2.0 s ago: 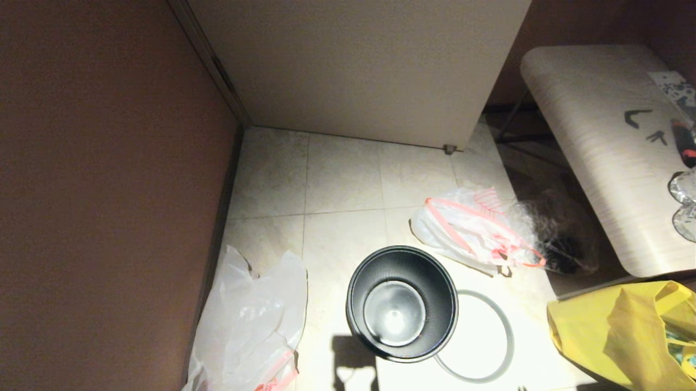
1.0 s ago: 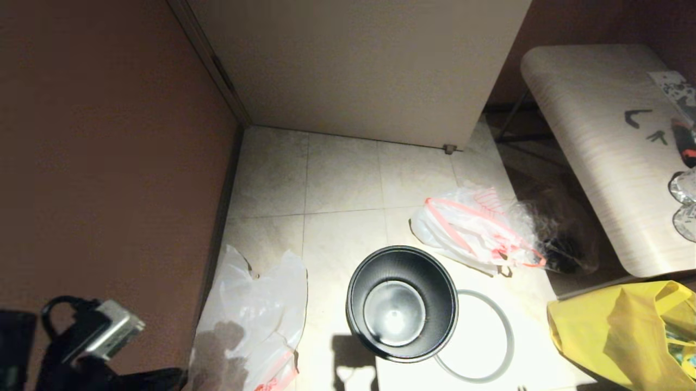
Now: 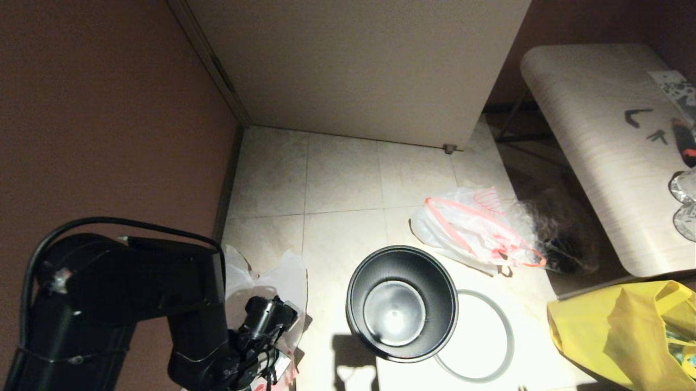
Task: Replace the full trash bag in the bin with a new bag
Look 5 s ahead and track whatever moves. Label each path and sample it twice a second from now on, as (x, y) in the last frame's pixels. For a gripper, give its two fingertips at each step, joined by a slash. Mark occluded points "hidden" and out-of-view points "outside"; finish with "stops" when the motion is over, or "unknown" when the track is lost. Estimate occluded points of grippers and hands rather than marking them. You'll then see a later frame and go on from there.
robot's left gripper: (270, 350)/(271, 350) (284, 333)/(284, 334) (277, 346)/(287, 355) (285, 327)/(311, 339) (265, 340)/(295, 359) (258, 341)/(288, 363) (254, 327)/(280, 354) (251, 322)/(273, 354) (256, 325)/(280, 352) (265, 332)/(266, 333) (265, 326)/(266, 327)

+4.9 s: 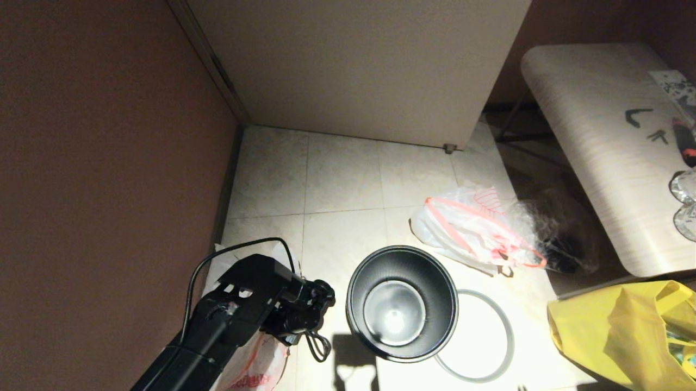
white plastic bag with red print: (246, 325) (271, 310) (281, 305) (271, 311) (319, 313) (437, 298) (498, 285) (498, 278) (473, 302) (451, 307) (449, 306)
robot's left gripper: (264, 329)/(265, 329) (267, 309)/(267, 309) (252, 290)/(253, 290) (226, 292)/(227, 293) (275, 305)/(277, 306) (435, 247)/(438, 247) (519, 173)/(522, 172) (477, 251)/(478, 252) (459, 313)/(460, 314) (435, 314)/(436, 314) (419, 292)/(420, 292)
robot's right gripper: outside outside outside outside outside outside outside outside outside outside (575, 271)/(582, 267)

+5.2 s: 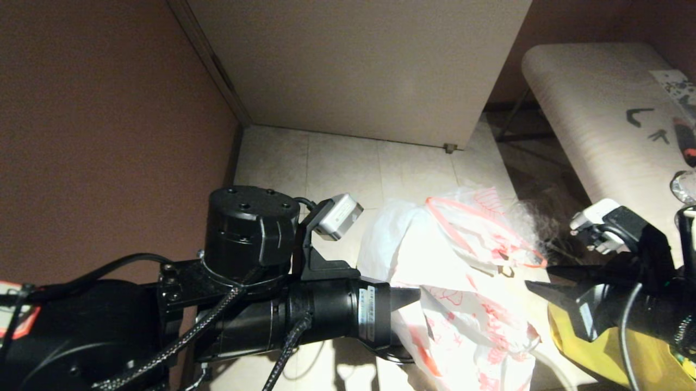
white plastic bag with red print: (448, 305) (448, 305) (447, 305) (439, 303) (436, 302) (439, 302) (435, 306) (428, 313) (423, 315) (423, 320) (427, 327)
robot's left gripper: (417, 293)/(418, 294) (416, 292)/(417, 293) (416, 292)/(417, 292) (414, 288)/(415, 288) (409, 285)/(410, 285) (399, 293)/(415, 299) (330, 282)/(374, 297) (375, 224)/(376, 224) (418, 212)/(419, 212) (398, 289)/(399, 289) (400, 295)/(401, 296)
robot's right gripper: (527, 278)/(548, 265) (493, 305)/(530, 273) (503, 337)/(545, 292) (475, 347)/(515, 301) (471, 305)/(491, 286) (476, 317)/(477, 317) (480, 332)/(481, 331) (477, 336)/(478, 335) (472, 347)/(473, 346) (474, 337)/(474, 336) (455, 305)/(456, 305)

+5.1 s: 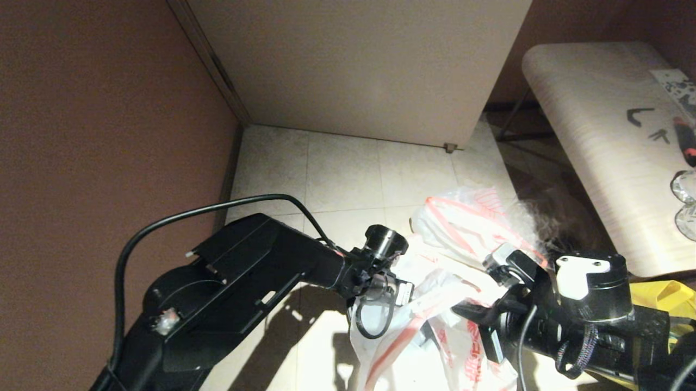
white plastic bag with red print: (427, 328) (427, 333) (426, 337) (424, 336) (422, 325) (420, 314) (417, 306) (412, 303) stops
robot's left gripper: (400, 294)/(401, 294) (383, 304)/(384, 304) (385, 301)/(385, 301) (384, 291)/(384, 292) (347, 291)/(348, 291) (321, 291)/(321, 291) (311, 296)/(312, 296) (297, 342)/(329, 341) (325, 321)/(369, 318) (329, 318)/(365, 315) (347, 312)/(348, 312)
robot's right gripper: (454, 303)/(454, 302) (451, 301)/(452, 300) (447, 308)/(448, 307) (452, 306)/(452, 306) (446, 293)/(447, 293) (435, 240)/(436, 239) (425, 231)/(425, 230) (421, 230)/(422, 230) (422, 225)/(423, 225) (423, 224)/(424, 224) (424, 230)/(429, 229)

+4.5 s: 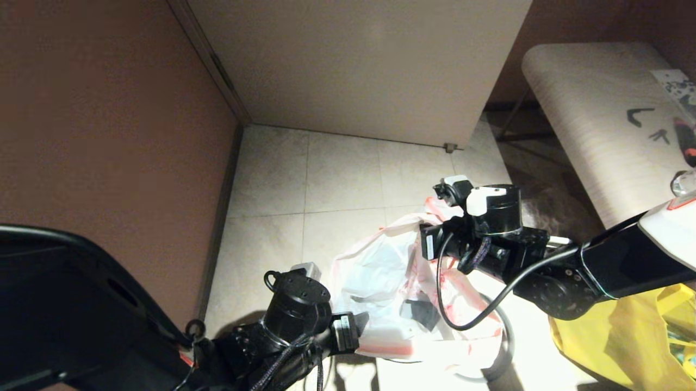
white plastic bag with red print: (410, 300) (413, 301) (414, 303) (411, 302) (404, 297) (393, 298) (393, 316) (384, 301) (376, 286) (369, 271) (366, 268)
black round trash bin: (401, 304) (401, 304) (401, 304) (401, 304) (401, 304) (401, 304) (398, 303) (386, 288) (374, 273) (363, 258) (365, 257)
robot's left gripper: (328, 319)/(366, 315) (347, 312)/(348, 312) (350, 308)/(350, 308) (342, 289)/(342, 289) (329, 284)/(330, 284) (320, 280)/(321, 280) (330, 308)/(331, 308) (345, 326)/(346, 326) (332, 303)/(333, 303) (308, 268)/(309, 268) (303, 250)/(304, 249)
robot's right gripper: (423, 224)/(424, 224) (425, 230)/(428, 229) (424, 249)/(455, 240) (458, 299)/(508, 289) (444, 327)/(499, 328) (425, 331)/(452, 331) (458, 355)/(460, 355) (460, 356)/(461, 355) (428, 322)/(429, 322) (407, 291)/(408, 291) (428, 298)/(429, 297)

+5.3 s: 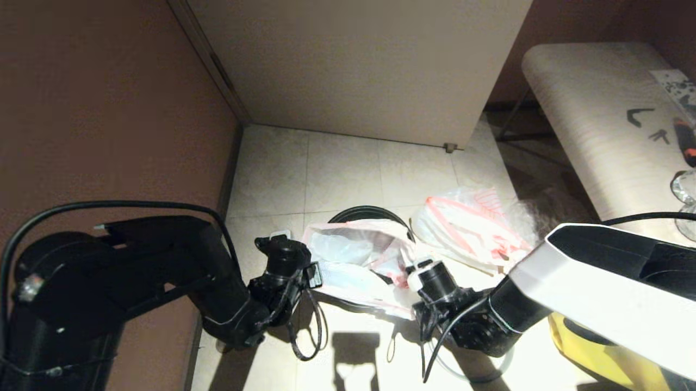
white plastic bag with red print: (364, 267) (362, 285) (356, 271) (348, 253) (346, 252) (348, 252) (349, 252) (350, 253) (352, 254) stops
black round trash bin: (365, 257) (365, 257) (359, 249) (353, 241) (352, 240) (352, 240) (352, 240) (352, 240) (353, 244) (360, 245) (359, 245)
robot's left gripper: (302, 267)/(303, 266) (312, 300)/(313, 300) (308, 277)/(308, 277) (303, 261)/(304, 261) (280, 272)/(304, 269) (280, 281)/(316, 271) (296, 270)/(332, 257) (307, 269)/(327, 262) (314, 266)/(319, 264) (314, 261)/(318, 260) (312, 259)/(316, 258)
robot's right gripper: (434, 299)/(435, 299) (431, 312)/(432, 311) (422, 281)/(423, 280) (405, 256)/(406, 256) (403, 258)/(404, 258) (403, 258)/(404, 258) (402, 259)/(403, 259) (403, 259)/(404, 258) (401, 261)/(402, 261) (401, 268)/(402, 268) (396, 278)/(417, 268)

